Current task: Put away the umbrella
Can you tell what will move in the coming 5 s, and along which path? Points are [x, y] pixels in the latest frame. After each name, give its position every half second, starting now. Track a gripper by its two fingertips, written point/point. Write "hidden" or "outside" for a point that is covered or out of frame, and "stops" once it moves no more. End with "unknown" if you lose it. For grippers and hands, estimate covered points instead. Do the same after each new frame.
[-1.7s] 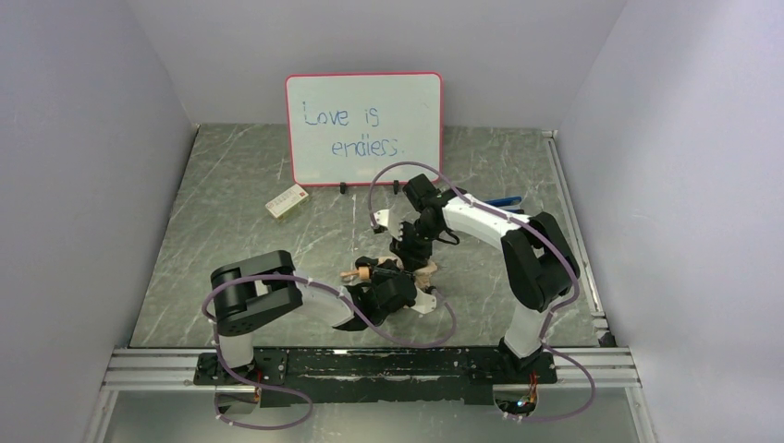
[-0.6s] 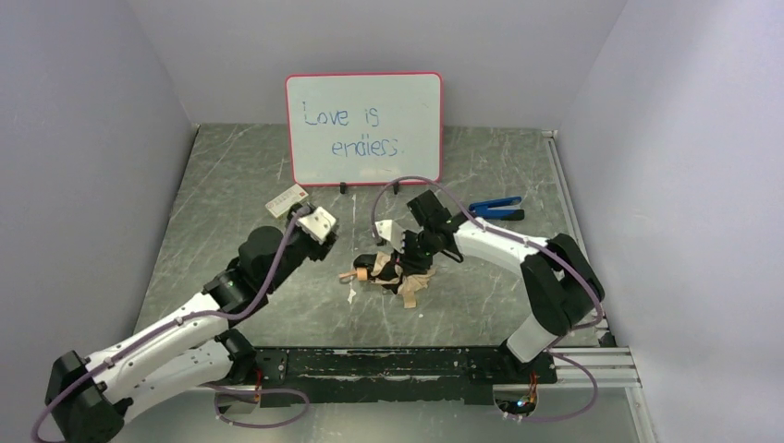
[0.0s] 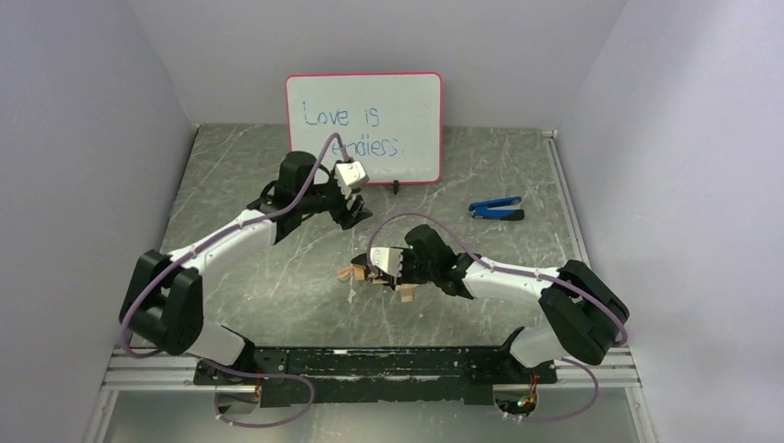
robot's left gripper: [361, 192]/[372, 214] [385, 241]/[387, 261] [388, 257]/[388, 276] [390, 263]/[390, 279] [390, 269]/[390, 275] [390, 268]/[390, 276] [390, 268]/[391, 276] [389, 266]/[391, 275] [388, 264]/[390, 274] [387, 257]/[390, 267] [386, 254]/[389, 264]
robot's right gripper: [403, 271]/[404, 260] [402, 270]/[403, 259] [402, 271]/[403, 260] [402, 271]/[403, 260] [403, 272]/[404, 261] [405, 271]/[412, 246] [417, 256]/[437, 243] [428, 277]/[440, 282] [416, 293]/[424, 299] [411, 295]/[418, 300] [410, 288]/[417, 294]

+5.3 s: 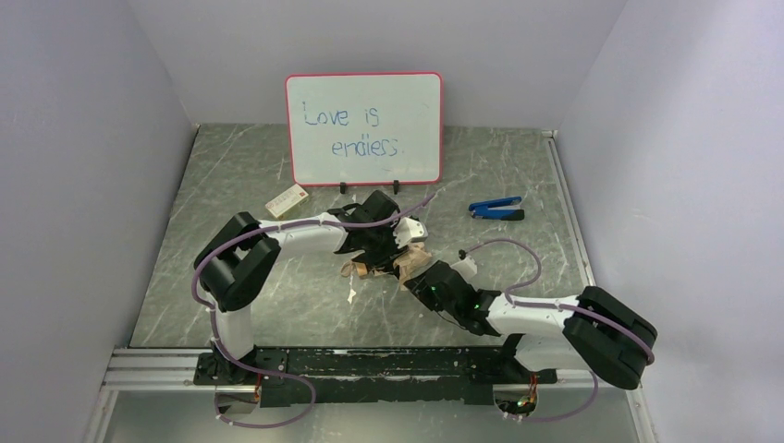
robot's right gripper: [407, 283]/[413, 289] [406, 280]/[411, 285] [404, 278]/[407, 282] [409, 281]/[409, 281] [411, 280]/[411, 280] [413, 276]/[413, 276] [409, 259]/[409, 259] [407, 245]/[407, 245] [404, 238]/[404, 238] [403, 235]/[404, 236] [400, 231]/[402, 234]

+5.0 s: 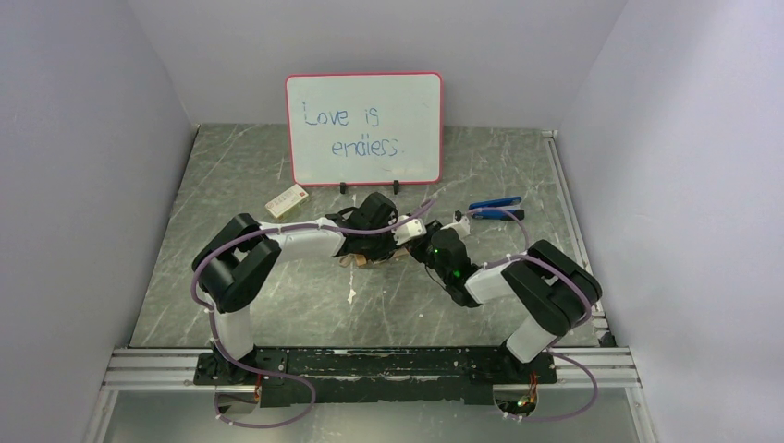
beige and black folded umbrella: [387, 250] [387, 250] [390, 250] hidden [381, 259] [377, 264] [378, 262] [379, 259] stops
robot's left gripper: [386, 246]/[389, 256] [386, 245]/[388, 256] [386, 246]/[389, 256] [388, 247]/[391, 258] [386, 253]/[387, 264] [373, 252]/[377, 278] [366, 244]/[376, 271] [337, 246]/[359, 255] [324, 266]/[325, 266] [328, 275]/[328, 275] [345, 258]/[345, 258]
robot's right gripper: [400, 231]/[402, 234] [399, 226]/[402, 230] [395, 226]/[397, 229] [410, 231]/[412, 234] [450, 226]/[455, 230] [450, 228]/[458, 232] [442, 230]/[451, 232] [410, 221]/[419, 220] [409, 225]/[417, 224] [422, 241]/[423, 241] [413, 256]/[414, 255]

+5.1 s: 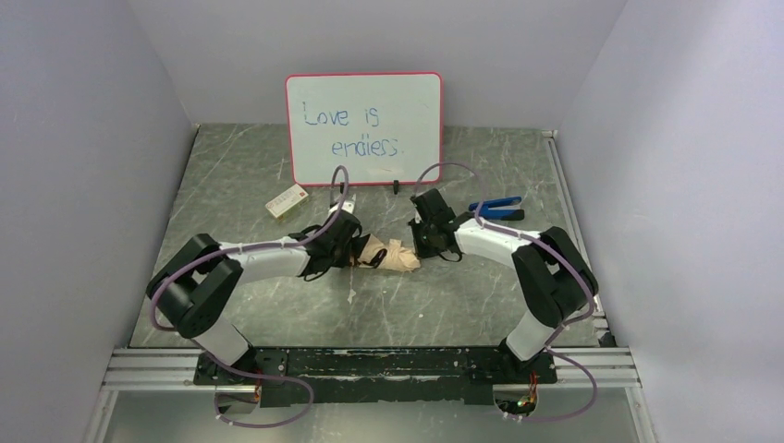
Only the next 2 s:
robot's left gripper: [346, 257]/[346, 257] [337, 233]/[342, 234] [288, 193]/[320, 197] [258, 216]/[296, 220] [248, 218]/[287, 218]
robot's right gripper: [415, 255]/[415, 255] [439, 218]/[452, 218] [455, 201]/[493, 204] [468, 204]/[506, 208] [475, 202]/[513, 209]

